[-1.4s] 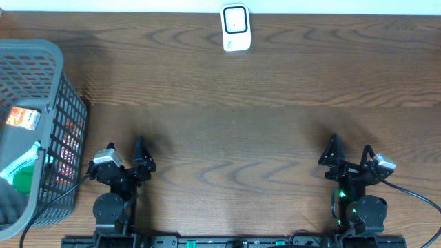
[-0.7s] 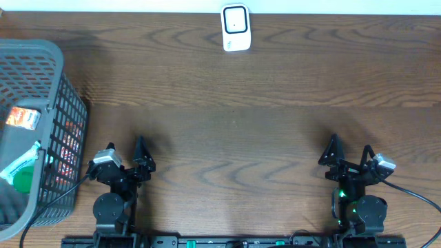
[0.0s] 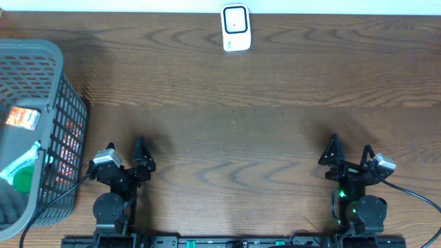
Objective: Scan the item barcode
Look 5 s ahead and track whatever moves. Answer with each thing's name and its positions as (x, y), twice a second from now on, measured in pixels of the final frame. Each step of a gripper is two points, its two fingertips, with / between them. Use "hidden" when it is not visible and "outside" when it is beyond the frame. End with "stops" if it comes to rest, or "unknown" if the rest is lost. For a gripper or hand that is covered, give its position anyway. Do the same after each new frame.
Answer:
robot's left gripper: (112, 144)/(139, 138) (112, 144)/(139, 138) (112, 144)/(139, 138) (112, 144)/(139, 138) (112, 144)/(139, 138) (134, 146)/(161, 146) (115, 99)/(150, 99) outside/(31, 73) outside (15, 198)/(23, 162) (21, 197)/(30, 163)

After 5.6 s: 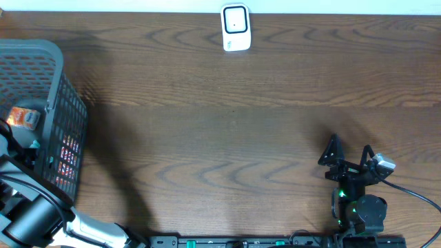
green-lidded jar: hidden hidden hidden (171, 87) (205, 107) (225, 121) (222, 124) (218, 127) stops
robot's left gripper: (32, 198)/(42, 170) (28, 194)/(37, 172) outside/(0, 76) (161, 94)/(184, 76) (205, 120)/(219, 103) (214, 131)/(227, 114) (200, 119)/(225, 99) outside outside (31, 188)/(32, 156) (31, 174)/(31, 164)

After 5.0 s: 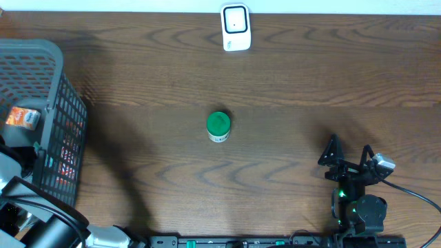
light teal wipes packet: (20, 166) hidden hidden hidden (39, 110) (212, 93) (268, 135) (265, 135) (264, 135) (262, 134) (258, 135)
robot's left gripper: (31, 174)/(31, 164) (36, 186)/(36, 161) (26, 189)/(27, 160) (26, 167)/(26, 165) outside (237, 96)/(239, 96) (258, 132)/(274, 137) (267, 108)/(269, 108) (264, 131)/(265, 132) (257, 129)/(258, 129) (254, 117)/(255, 117)

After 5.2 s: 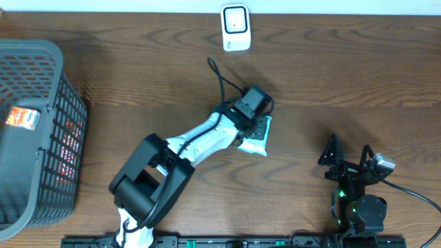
robot's left gripper: (256, 129)/(257, 129) (251, 126)/(252, 126) (182, 83)/(214, 84) outside/(17, 87) outside/(9, 106) (22, 133)/(32, 104) (28, 137)/(40, 109) (23, 133)/(33, 108) (26, 139)/(33, 127) outside (136, 112)/(148, 102)

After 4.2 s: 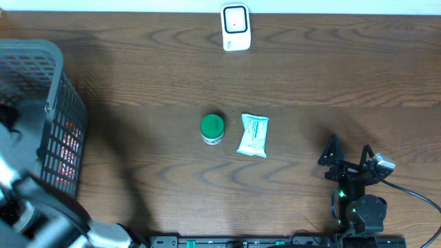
red candy bar: (68, 153) (68, 153) (68, 153) (68, 153) hidden (68, 153) (68, 153) (68, 153) (69, 154) (71, 159) (68, 165)
robot's left gripper: outside/(3, 119) (55, 93)/(65, 80) (154, 129)/(163, 119) (177, 146)/(182, 128) (139, 82)/(162, 54) outside outside (34, 136)/(52, 111) (35, 152)/(60, 129) (42, 163)/(69, 142) (49, 165)/(79, 149)

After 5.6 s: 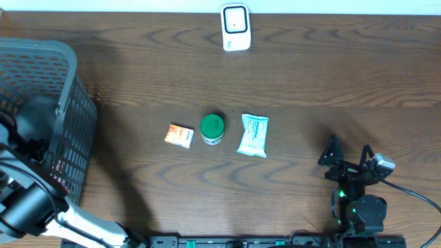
red candy bar: (59, 174) (59, 169) (59, 161) (59, 161) (60, 161) (51, 155) (35, 122) (135, 75) (189, 93) stops
robot's left gripper: (32, 189)/(56, 163) (36, 176)/(58, 149) (42, 160)/(68, 138) (38, 164)/(68, 145) (46, 167)/(75, 149) (60, 160)/(67, 156) outside/(3, 93) (170, 59)/(176, 60) (230, 80)/(232, 81) (172, 50)/(208, 54) (178, 72)/(206, 62)

